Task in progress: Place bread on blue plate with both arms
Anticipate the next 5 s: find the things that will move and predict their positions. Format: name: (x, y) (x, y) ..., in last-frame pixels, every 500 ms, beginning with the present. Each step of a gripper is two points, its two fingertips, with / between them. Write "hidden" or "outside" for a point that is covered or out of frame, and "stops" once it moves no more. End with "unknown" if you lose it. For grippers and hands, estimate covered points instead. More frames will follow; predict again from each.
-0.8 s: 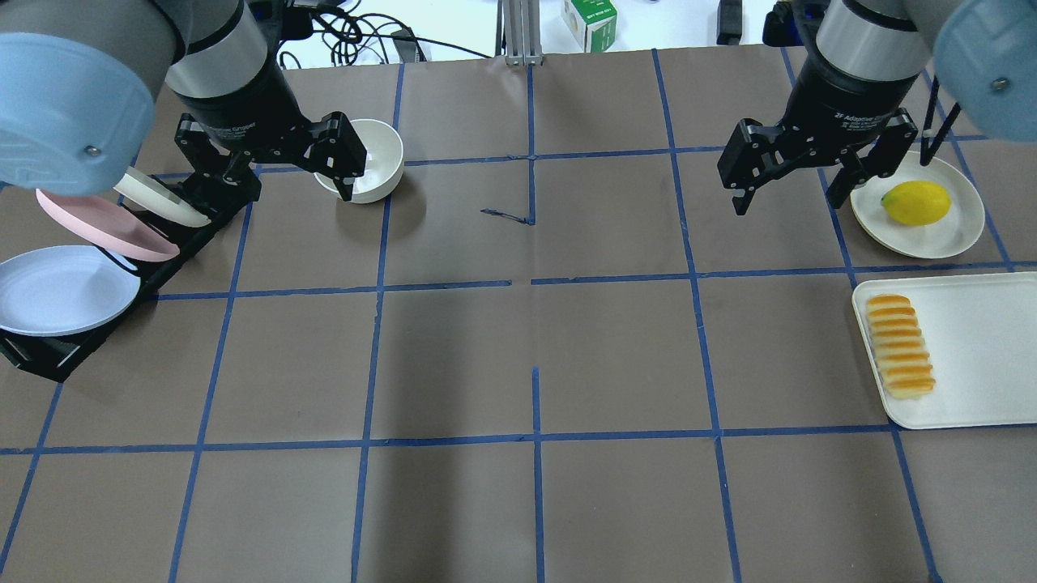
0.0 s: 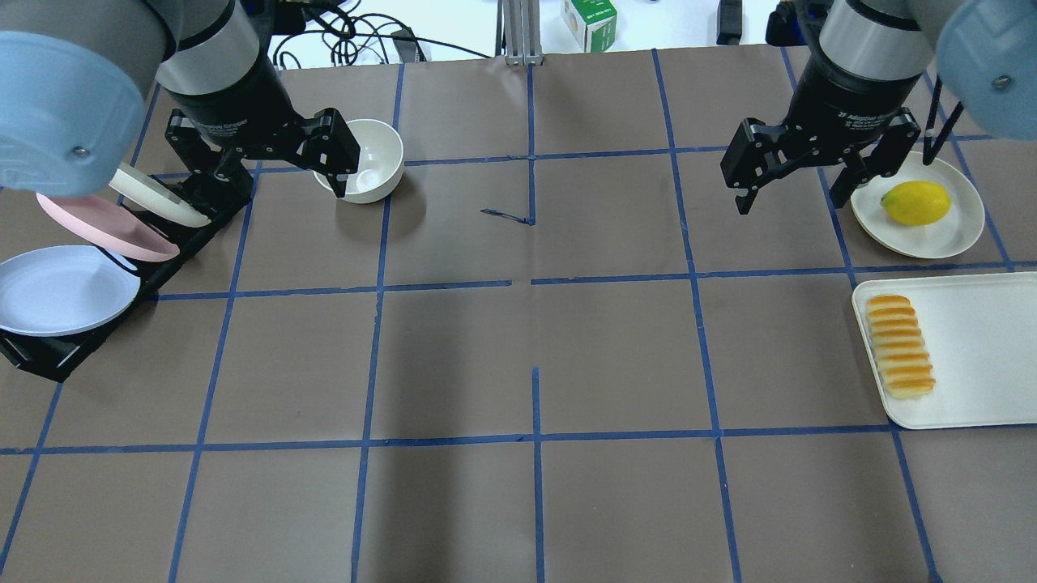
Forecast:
blue plate: (63, 290) (63, 290) (63, 290) (63, 290) (63, 290) (63, 290) (63, 292) (60, 302) (51, 320) (159, 314) (329, 274)
ridged bread loaf: (901, 345) (901, 345) (901, 345) (901, 345) (901, 345) (901, 345) (902, 345) (906, 345) (931, 323) (918, 260) (842, 214)
robot's left gripper: (253, 190)/(338, 190) (164, 179)/(253, 168) outside/(62, 152) outside outside outside outside/(7, 306) outside outside (39, 335)/(39, 335) (261, 289)/(261, 289)
robot's right gripper: (743, 208)/(829, 203) (779, 212)/(863, 209) (874, 243)/(950, 239) (892, 293)/(959, 289) (892, 314)/(955, 314) (881, 325)/(942, 326) (878, 330)/(933, 332) (887, 334)/(918, 335) (920, 309)/(931, 309) (928, 244)/(937, 244) (836, 196)/(844, 197)

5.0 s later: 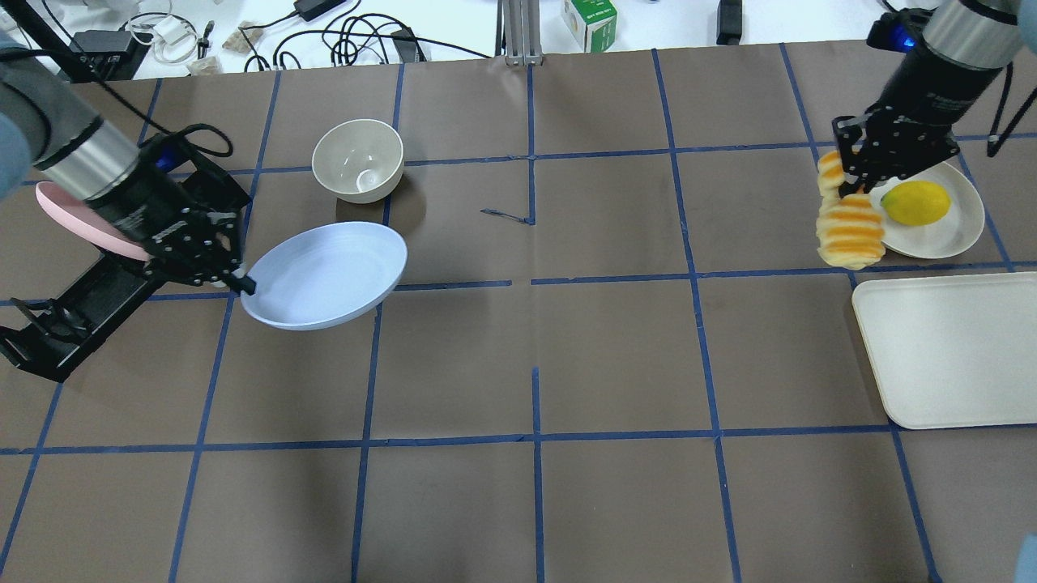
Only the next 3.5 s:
blue plate: (324, 275) (475, 243) (508, 260) (523, 277) stops
ridged bread loaf: (847, 214) (691, 209) (618, 235) (563, 261) (531, 278) (535, 283) stops
robot's left gripper: (255, 291)/(255, 291) (409, 249)/(409, 249) (463, 269)/(463, 269) (461, 270)/(465, 270) (392, 222)/(439, 209) (291, 205)/(361, 197) (234, 223)/(318, 216) (230, 223)/(315, 217)
robot's right gripper: (841, 197)/(848, 198) (690, 183)/(698, 184) (606, 210)/(613, 211) (562, 236)/(568, 237) (528, 253)/(534, 254) (504, 264)/(547, 267) (526, 245)/(587, 248) (648, 192)/(721, 201)

